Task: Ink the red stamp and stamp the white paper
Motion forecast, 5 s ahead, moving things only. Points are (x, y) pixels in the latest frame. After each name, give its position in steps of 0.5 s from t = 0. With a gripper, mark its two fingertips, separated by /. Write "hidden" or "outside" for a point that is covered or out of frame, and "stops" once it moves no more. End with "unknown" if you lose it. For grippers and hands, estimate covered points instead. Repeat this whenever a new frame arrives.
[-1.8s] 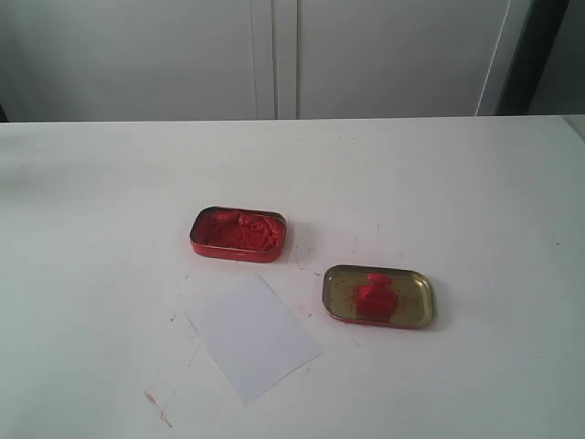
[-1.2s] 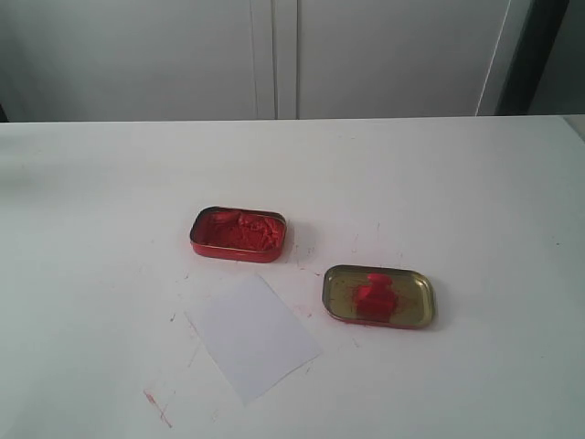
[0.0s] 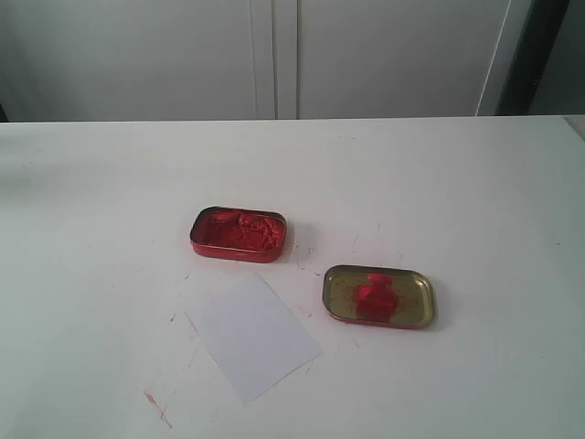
red stamp: (376, 297) (376, 297) (376, 297) (376, 297) (376, 297) (376, 297) (376, 297) (376, 297) (375, 289) (374, 276) (361, 245)
robot's right gripper: outside outside outside (497, 203)/(497, 203) (415, 234)/(415, 234) (378, 263)/(379, 262) (379, 289)/(376, 262) (374, 307)/(371, 281) (373, 304)/(372, 294) (372, 300)/(372, 290) (354, 253)/(358, 245)

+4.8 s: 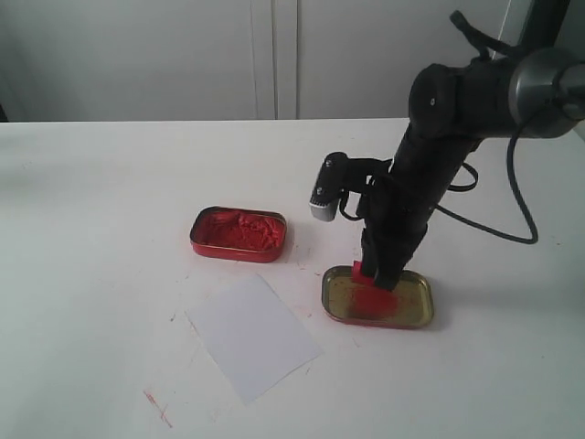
red stamp: (373, 268) (337, 215) (285, 187) (247, 192) (246, 206) (246, 221) (245, 230) stops
robot's right gripper: (365, 275)/(367, 265) (337, 214)/(343, 207) (279, 187)/(286, 180) (228, 194)/(236, 188) (238, 224)/(246, 218) (242, 236)/(249, 230) (246, 245)/(253, 239) (247, 252)/(254, 246) (247, 252)/(254, 246) (243, 239)/(251, 233) (238, 236)/(246, 232)

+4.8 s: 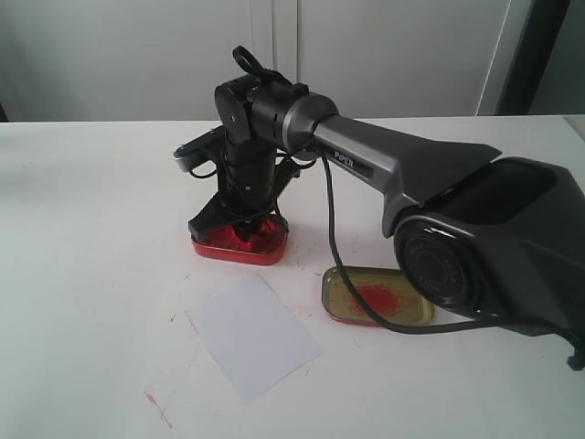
red stamp: (246, 230) (239, 224) (243, 229) (246, 230) (239, 216) (226, 216) (207, 225) (227, 246) (245, 272) (246, 298) (247, 316)
red ink paste tin: (240, 237) (230, 230) (233, 234) stops
robot's right gripper: (241, 237)/(249, 232) (231, 229)/(239, 225) (240, 215)/(248, 214) (235, 232)/(243, 232) (230, 215)/(239, 215) (225, 194)/(234, 194) (195, 219)/(204, 216) (218, 241)/(227, 236) (234, 303)/(243, 297) (241, 314)/(249, 307) (238, 317)/(247, 310)

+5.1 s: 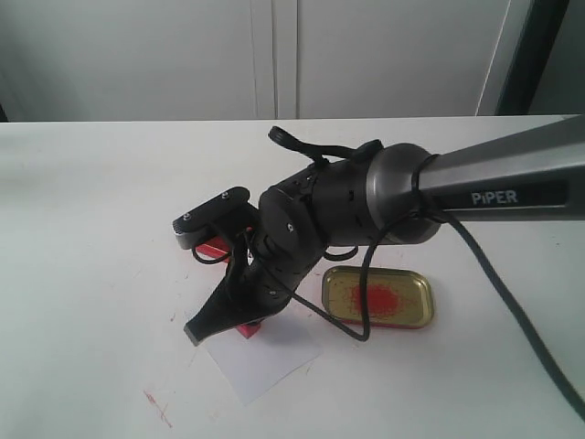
robot's right gripper: (238, 316)/(247, 310) (249, 337)/(257, 330) (250, 338)/(258, 331) (250, 338)/(258, 331) (247, 323)/(255, 316) (242, 311)/(251, 304) (239, 308)/(248, 302) (245, 307)/(254, 304) (244, 316)/(254, 314) (245, 308)/(254, 308) (242, 313)/(252, 313)

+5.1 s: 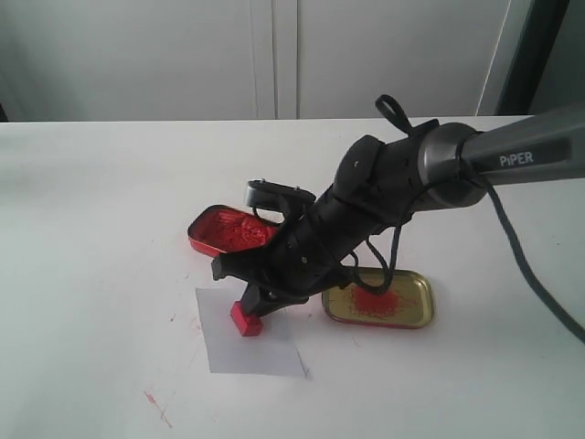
red stamp: (250, 315) (246, 307) (245, 296) (246, 290) (239, 292) (238, 283) (234, 281) (233, 271) (269, 238) (332, 207) (349, 212)
white paper: (250, 329) (244, 323) (241, 312) (244, 306) (240, 309) (242, 301) (239, 301) (239, 321) stops
robot's right gripper: (243, 310)/(252, 311) (239, 301)/(249, 301) (240, 306)/(248, 308) (237, 285)/(245, 282) (220, 292)/(228, 287) (232, 285)/(239, 279) (230, 279)/(237, 272) (226, 285)/(233, 278) (263, 235)/(272, 231) (339, 197)/(348, 197) (341, 210)/(348, 213)

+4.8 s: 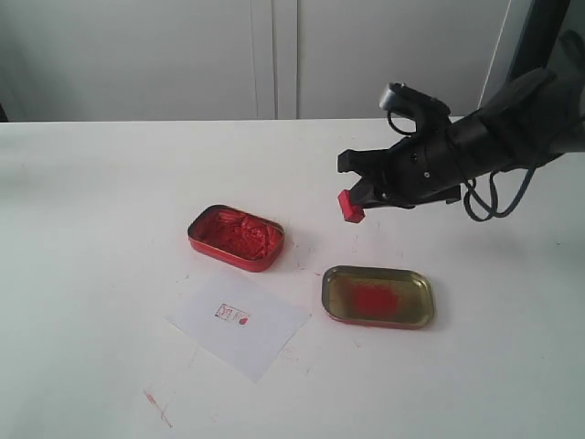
red stamp: (357, 203) (336, 226) (333, 235) (339, 238) (344, 240) stops
robot's right gripper: (347, 201)/(354, 203) (327, 220)/(333, 224) (322, 229)/(328, 234) (322, 227)/(335, 236) (341, 200)/(364, 215) (377, 189)/(378, 189) (387, 182)/(388, 182) (401, 217)/(402, 217) (473, 264)/(474, 264) (506, 253)/(507, 253) (528, 258)/(528, 258)

